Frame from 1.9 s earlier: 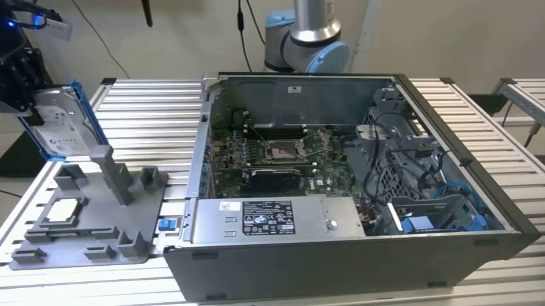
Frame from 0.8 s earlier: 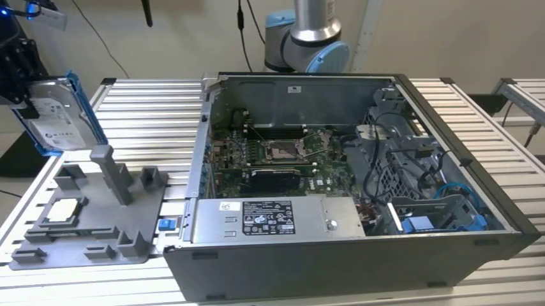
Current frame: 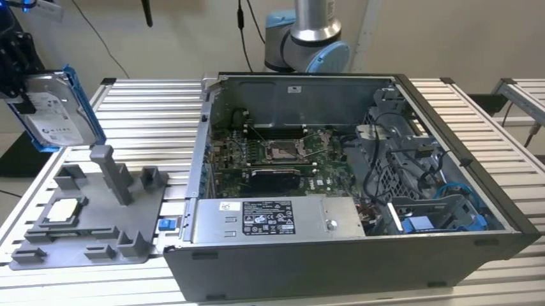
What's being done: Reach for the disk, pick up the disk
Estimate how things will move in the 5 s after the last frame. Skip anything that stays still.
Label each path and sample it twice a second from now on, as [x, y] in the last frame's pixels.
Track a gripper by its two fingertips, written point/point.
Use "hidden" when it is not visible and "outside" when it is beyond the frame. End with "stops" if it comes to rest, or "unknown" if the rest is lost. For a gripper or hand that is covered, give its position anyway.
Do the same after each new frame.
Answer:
hard disk in blue caddy: [55, 110] [49, 99] [44, 89] [39, 79] [34, 69] [27, 56] [20, 45] [16, 37] [13, 32] stops
gripper: [36, 117]/[36, 117] [30, 109]/[30, 109] [23, 99]/[23, 99] [16, 88]/[16, 88] [8, 76]/[8, 76] [1, 65]/[1, 65] outside outside stops

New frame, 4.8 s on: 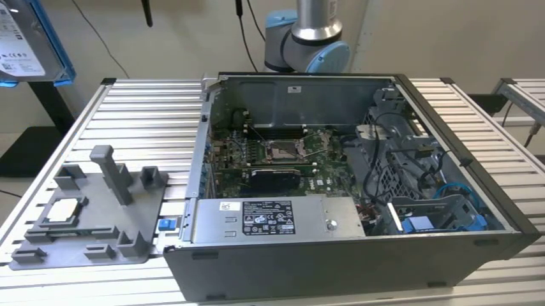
hard disk in blue caddy: [13, 32] [17, 32] [25, 32] [32, 32] [37, 32] [43, 32] [48, 32] [56, 32] [65, 32] [77, 31] [91, 31]
gripper: outside outside outside [1, 35]/[1, 35] [7, 35]/[7, 35] [13, 35]/[13, 35] [19, 35]/[19, 35] [26, 35]/[26, 35] [35, 34]/[35, 34] [48, 34]/[48, 34] [65, 34]/[65, 34]

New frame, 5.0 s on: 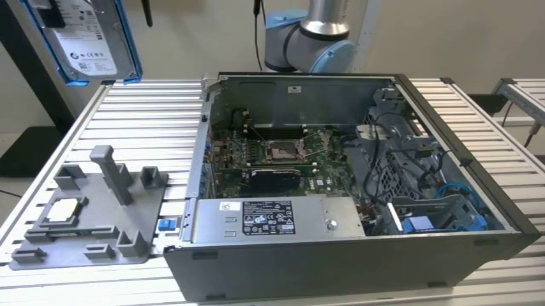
hard disk in blue caddy: [91, 31] [105, 31] [120, 31] [134, 31] [148, 31] [163, 30] [177, 29] [192, 28] [206, 28] [218, 27] [229, 26]
gripper: [65, 34]/[65, 34] [83, 34]/[83, 34] [100, 33]/[100, 33] [117, 33]/[117, 33] [134, 33]/[134, 33] [156, 32]/[156, 32] [169, 31]/[169, 31] [173, 26]/[173, 26] [188, 26]/[188, 26] [199, 25]/[199, 25] [205, 25]/[205, 25]

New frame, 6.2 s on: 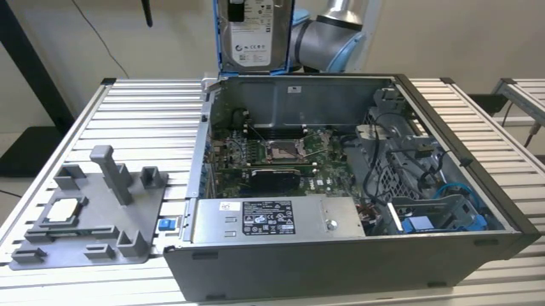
hard disk in blue caddy: [255, 25] [269, 25] [282, 25] [298, 25] [313, 25] [326, 25] [339, 25] [351, 25] [359, 25] stops
gripper: [236, 24]/[236, 24] [251, 24]/[251, 24] [265, 23]/[265, 23] [281, 23]/[281, 23] [296, 23]/[296, 23] [309, 23]/[309, 23] [323, 23]/[323, 23] [334, 23]/[334, 23] [341, 22]/[341, 22] [345, 22]/[345, 22] [346, 22]/[346, 22]

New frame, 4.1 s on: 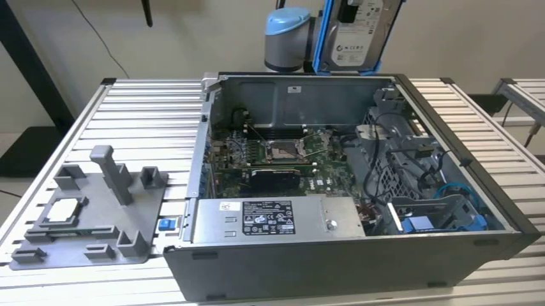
hard disk in blue caddy: [359, 25] [362, 25] [363, 25] [363, 25] [366, 26] [372, 26] [383, 27] [397, 27] [405, 27] stops
gripper: [343, 22]/[343, 22] [345, 22]/[345, 22] [346, 22]/[346, 22] [346, 22]/[346, 22] [348, 23]/[348, 23] [353, 24]/[353, 24] [365, 24]/[365, 24] [380, 24]/[380, 24] [389, 24]/[389, 24] stops

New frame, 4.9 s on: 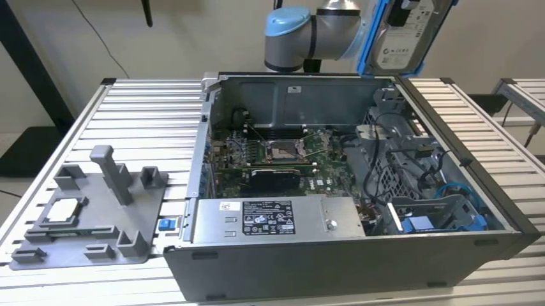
hard disk in blue caddy: [407, 27] [412, 31] [417, 35] [423, 40] [431, 45] [437, 51] [444, 57] [450, 63] [456, 70] [462, 76] [466, 88]
gripper: [390, 24]/[390, 24] [393, 27]/[393, 27] [399, 30]/[399, 30] [404, 35]/[404, 35] [411, 40]/[411, 40] [417, 45]/[417, 45] [424, 51]/[424, 51] [429, 56]/[429, 56] [435, 62]/[435, 62] [439, 68]/[439, 68] [445, 79]/[445, 79]

